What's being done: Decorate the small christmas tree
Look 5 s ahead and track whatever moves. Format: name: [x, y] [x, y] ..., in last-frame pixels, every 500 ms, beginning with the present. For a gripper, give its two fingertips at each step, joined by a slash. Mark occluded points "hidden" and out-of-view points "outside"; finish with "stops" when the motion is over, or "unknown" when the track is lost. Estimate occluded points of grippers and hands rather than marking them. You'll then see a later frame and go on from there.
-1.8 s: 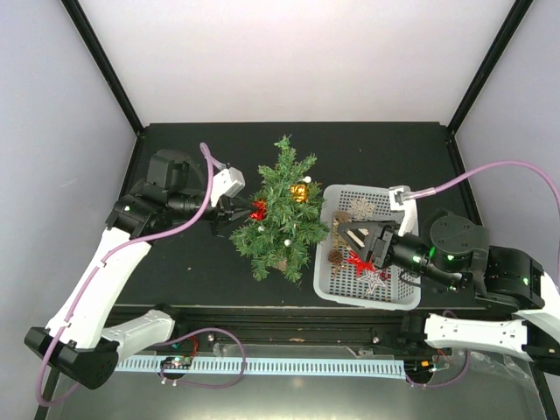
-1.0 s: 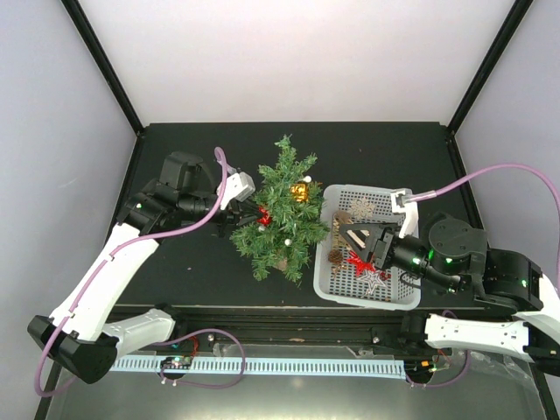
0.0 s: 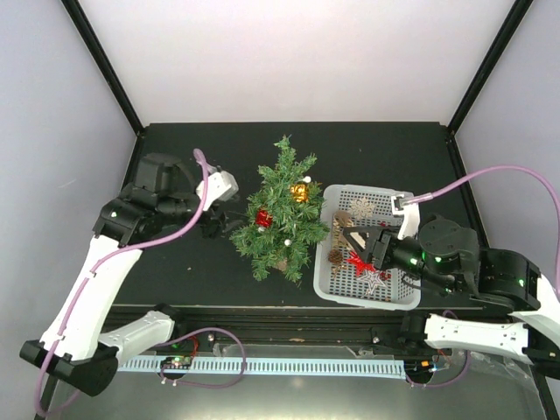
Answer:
red berry sprig: [383, 275] [383, 275] [383, 275] [383, 275] [383, 275] [381, 274] [368, 260] [352, 242] [339, 229] [330, 228] [322, 228]
robot's left gripper: [239, 199]/[248, 219] [208, 194]/[220, 204] [207, 209]/[220, 215] [205, 210]/[220, 215] [206, 210]/[220, 215] stops
robot's right gripper: [342, 232]/[357, 231] [355, 249]/[374, 255] [371, 250]/[388, 257] [378, 261]/[391, 265] [380, 263]/[388, 267] [384, 265]/[384, 265] [388, 251]/[388, 251] [367, 231]/[367, 231] [344, 217]/[344, 217] [324, 219]/[324, 219] [325, 220]/[325, 220]

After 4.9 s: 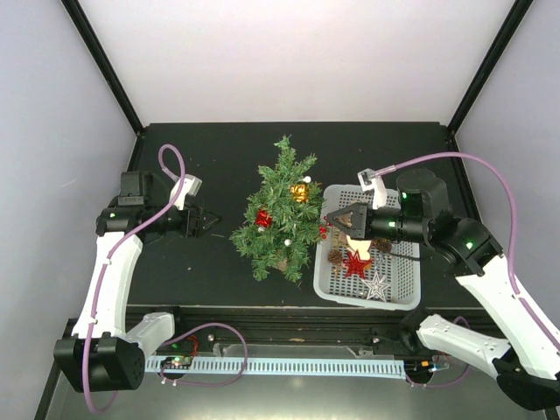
red berry sprig: [323, 229] [317, 223] [313, 218] [311, 218] [308, 221] [305, 225] [304, 225] [304, 223] stops
robot's right gripper: [327, 219]/[327, 219] [315, 213]/[315, 213] [315, 208]/[315, 208] [317, 207]/[317, 207] [310, 210]/[310, 210] [307, 217]/[307, 217] [306, 217]/[308, 217] [302, 214]/[312, 214] [306, 212]/[321, 212] [337, 223]/[362, 223] [345, 250]/[369, 254]

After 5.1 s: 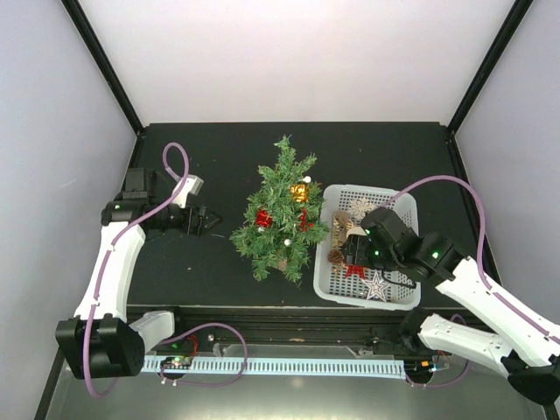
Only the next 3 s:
robot's left gripper: [205, 213]/[222, 219] [185, 204]/[211, 215] [188, 201]/[213, 209] [195, 203]/[217, 206] [195, 202]/[217, 204] [194, 200]/[217, 203] [185, 164]/[208, 183]
robot's right gripper: [342, 250]/[366, 253] [342, 244]/[368, 247] [348, 247]/[371, 255] [360, 241]/[382, 252] [373, 236]/[390, 245] [378, 240]/[390, 246] [359, 194]/[391, 200]

